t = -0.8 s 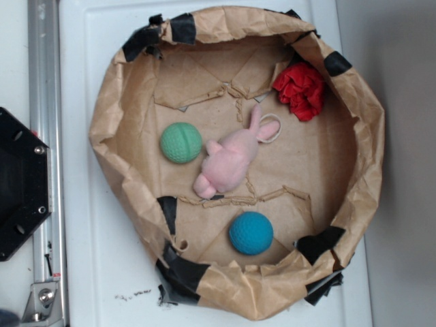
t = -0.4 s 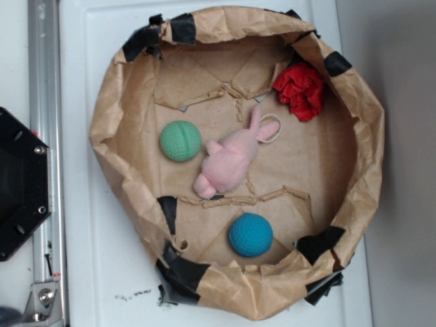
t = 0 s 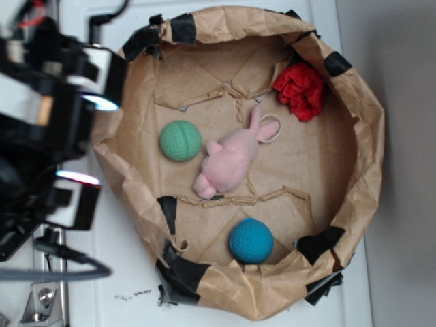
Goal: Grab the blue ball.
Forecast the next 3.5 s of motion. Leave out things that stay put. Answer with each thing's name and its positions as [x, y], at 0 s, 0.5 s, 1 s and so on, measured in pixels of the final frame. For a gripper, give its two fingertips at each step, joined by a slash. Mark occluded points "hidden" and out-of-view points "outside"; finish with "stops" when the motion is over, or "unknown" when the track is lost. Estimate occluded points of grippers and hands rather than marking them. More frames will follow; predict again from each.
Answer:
blue ball: [251, 241] [251, 240] [251, 241] [252, 243] [251, 243] [230, 192] [198, 109] [173, 42]
black robot gripper: [101, 104]/[79, 178] [194, 112]/[168, 176] [254, 147]/[224, 202] [262, 199]/[234, 246] [264, 221]/[238, 261] [239, 169]/[220, 212] [203, 83]/[193, 134] [173, 14]/[172, 72]

